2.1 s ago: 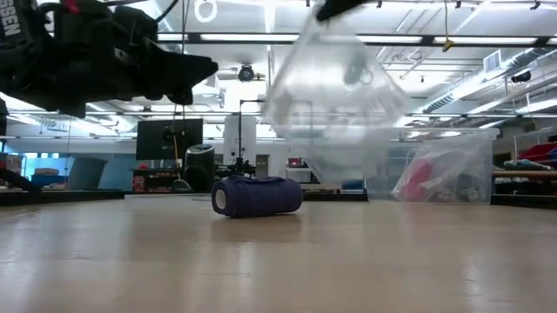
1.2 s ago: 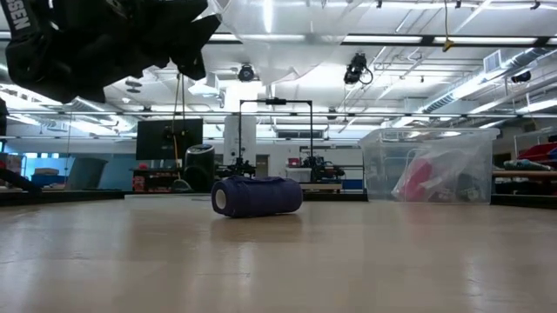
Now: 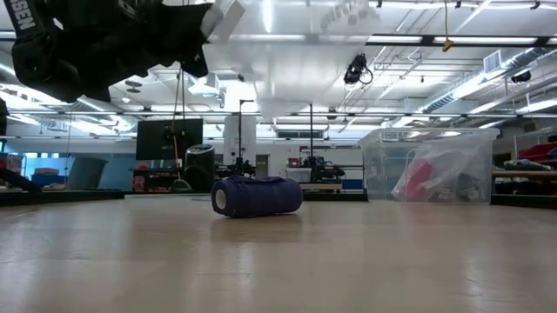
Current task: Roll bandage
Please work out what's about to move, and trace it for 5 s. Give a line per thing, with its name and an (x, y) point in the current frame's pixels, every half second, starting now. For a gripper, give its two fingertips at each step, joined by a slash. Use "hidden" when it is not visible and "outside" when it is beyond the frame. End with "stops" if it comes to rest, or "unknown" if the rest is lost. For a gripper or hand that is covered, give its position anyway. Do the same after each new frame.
clear plastic zipper bag: (287, 39) (301, 14) (292, 20) (287, 35) (290, 52) (290, 56) (289, 60) (278, 62) (262, 70) (255, 76) (253, 76)
robot's left gripper: (222, 13)/(217, 8) (225, 8)/outside (226, 11)/outside (218, 3)/(218, 3) (226, 26)/(226, 26) (229, 36)/(229, 36) (228, 34)/(228, 34) (232, 25)/(232, 25) (241, 28)/(241, 28) (242, 29)/(242, 29) (250, 30)/(250, 30)
robot's right gripper: outside outside outside outside outside outside (295, 3)/(295, 3) (272, 16)/(272, 16) (268, 33)/(268, 33) (262, 47)/(262, 47) (254, 43)/(254, 43)

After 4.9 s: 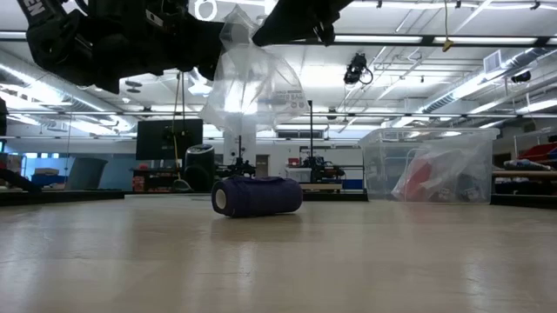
purple bandage roll: (258, 197) (258, 197) (258, 197) (258, 197) (258, 197) (258, 197) (258, 197) (260, 172) (263, 65) (260, 11) (268, 38)
clear plastic zipper bag: (252, 76) (254, 76) (269, 81) (285, 85) (300, 89) (293, 111) (289, 118) (289, 121) (291, 121) (293, 117) (284, 122)
robot's left gripper: (245, 30)/(245, 30) (251, 32)/(251, 32) (252, 32)/(252, 32) (253, 42)/(253, 42) (255, 66)/(255, 66) (251, 83)/(251, 83) (250, 91)/(250, 91) (248, 94)/(248, 94) (249, 95)/(249, 95) (249, 82)/(249, 82) (249, 81)/(249, 81)
robot's right gripper: (255, 43)/(255, 43) (258, 41)/(258, 41) (294, 31)/(298, 36) outside outside (276, 92)/(275, 96) (261, 170)/(251, 158) (260, 220)/(249, 204) (216, 11)/(218, 11) outside (252, 45)/(257, 47)

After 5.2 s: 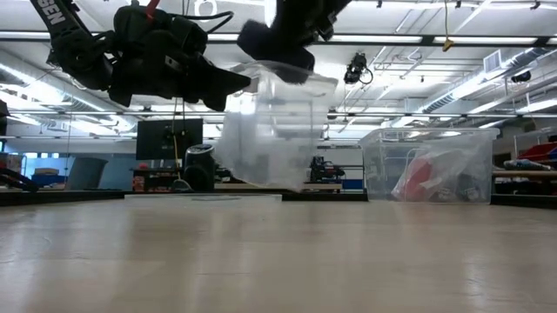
purple bandage roll: (276, 51) (296, 76) (305, 89) (304, 80) (311, 89) (321, 91) (330, 86) (317, 76) (315, 68) (321, 63) (328, 70)
clear plastic zipper bag: (277, 126) (265, 129) (260, 129) (262, 133) (258, 127) (263, 124) (272, 124) (272, 122) stops
robot's left gripper: (249, 81)/(249, 81) (249, 80)/(249, 80) (249, 81)/(249, 81) (249, 90)/(249, 90) (252, 83)/(252, 83) (262, 84)/(262, 84) (268, 74)/(268, 74) (269, 74)/(269, 74) (268, 72)/(268, 72) (266, 68)/(266, 68) (266, 67)/(266, 67)
robot's right gripper: (258, 55)/(263, 57) (276, 80)/(281, 83) (288, 94)/(292, 99) (288, 86)/(290, 91) (298, 97)/(301, 103) (299, 92)/(303, 102) (315, 92)/(320, 104) (301, 76)/(305, 90) (289, 65)/(299, 92) (294, 58)/(299, 78) (300, 49)/(307, 74)

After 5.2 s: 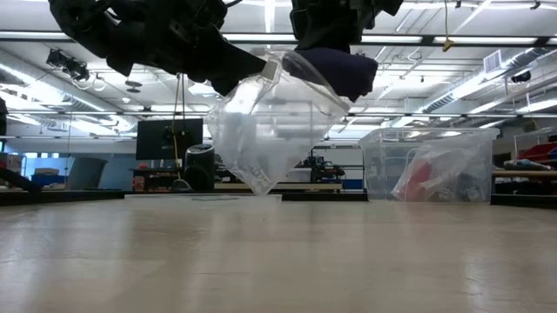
purple bandage roll: (331, 72) (331, 94) (321, 109) (318, 107) (330, 169) (436, 184) (512, 196) (476, 197) (474, 197) (472, 197) (461, 185)
clear plastic zipper bag: (275, 119) (272, 125) (258, 127) (255, 128) (255, 138) (253, 144) (252, 148) (252, 148) (252, 147) (252, 147) (255, 144)
robot's left gripper: (266, 66)/(266, 66) (273, 72)/(273, 72) (276, 73)/(276, 73) (274, 78)/(274, 78) (267, 86)/(267, 86) (265, 88)/(265, 88) (263, 98)/(263, 98) (264, 94)/(264, 94) stops
robot's right gripper: (300, 59)/(302, 66) (297, 79)/(298, 86) (286, 88)/(293, 108) (274, 64)/(281, 90) (325, 50)/(327, 63) (376, 141)/(381, 146) (485, 162)/(510, 157) (473, 190)/(509, 193) (469, 205)/(505, 210) (461, 174)/(507, 181) (448, 209)/(481, 211)

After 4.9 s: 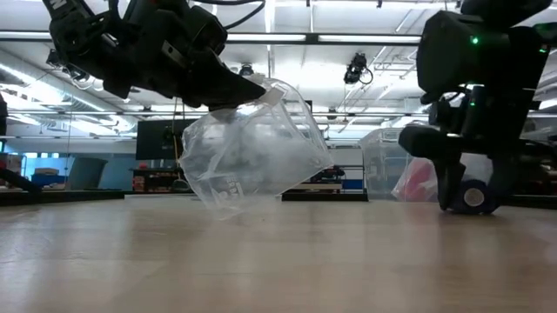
purple bandage roll: (470, 197) (426, 133) (382, 69) (346, 27) (335, 66) (308, 68) (310, 74) (303, 68) (296, 105) (291, 117) (273, 83)
clear plastic zipper bag: (252, 146) (271, 137) (291, 127) (300, 121) (275, 126) (274, 119) (277, 118) (279, 116) (275, 114) (266, 98) (247, 68)
robot's left gripper: (263, 92)/(263, 92) (262, 85)/(262, 85) (249, 68)/(249, 68) (252, 74)/(252, 74) (251, 77)/(251, 77) (262, 71)/(262, 71) (262, 65)/(262, 65) (261, 63)/(261, 63) (265, 46)/(265, 46) (255, 37)/(255, 37) outside
robot's right gripper: (442, 210)/(482, 214) (409, 152)/(419, 153) (365, 19)/(365, 32) (367, 29)/(365, 47) (354, 74)/(358, 88) (320, 61)/(324, 80) (315, 52)/(329, 85) (307, 46)/(317, 73) (317, 16)/(328, 64) (355, 18)/(357, 38) (344, 62)/(347, 70)

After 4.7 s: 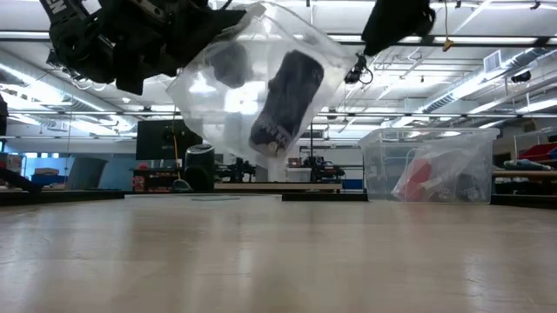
purple bandage roll: (286, 103) (266, 71) (264, 63) (263, 58) (263, 61) (259, 90) (251, 138) (250, 179) (263, 188) stops
clear plastic zipper bag: (262, 88) (239, 57) (238, 51) (242, 45) (263, 34) (269, 57) (265, 102) (265, 140) (272, 151) stops
robot's left gripper: (247, 19)/(247, 19) outside outside outside (225, 2)/(225, 2) (227, 4)/(227, 4) (222, 30)/(222, 30) (229, 83)/(229, 83) (226, 110)/(226, 110) stops
robot's right gripper: (365, 40)/(367, 53) (337, 38)/(337, 46) (303, 5)/(304, 20) outside outside outside outside outside/(296, 10) (239, 49)/(241, 54) (218, 70)/(223, 77) (224, 86)/(229, 90)

